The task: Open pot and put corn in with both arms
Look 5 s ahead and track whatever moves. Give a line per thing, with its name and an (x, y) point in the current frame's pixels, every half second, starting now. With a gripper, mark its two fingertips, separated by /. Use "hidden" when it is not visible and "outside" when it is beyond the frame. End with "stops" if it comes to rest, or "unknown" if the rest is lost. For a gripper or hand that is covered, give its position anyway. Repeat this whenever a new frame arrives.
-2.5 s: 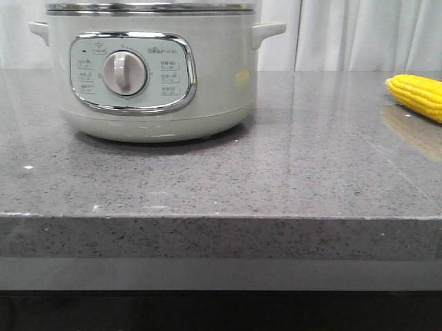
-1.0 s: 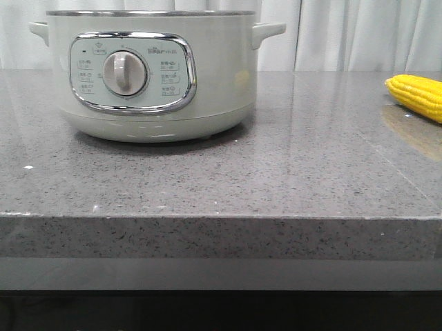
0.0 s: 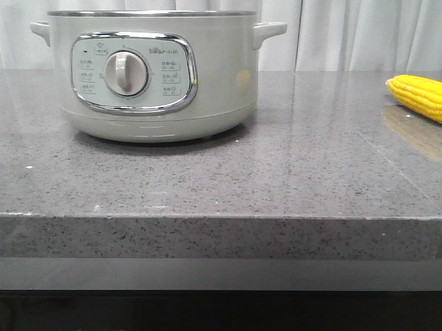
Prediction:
yellow corn cob: (423, 98) (423, 98) (423, 98) (423, 98) (423, 98) (421, 92) hidden hidden hidden (198, 6) hidden
robot's right gripper: outside outside outside (431, 37)/outside (407, 95)/outside (417, 97)/outside (416, 2)/outside outside outside outside (174, 7)/(209, 15)

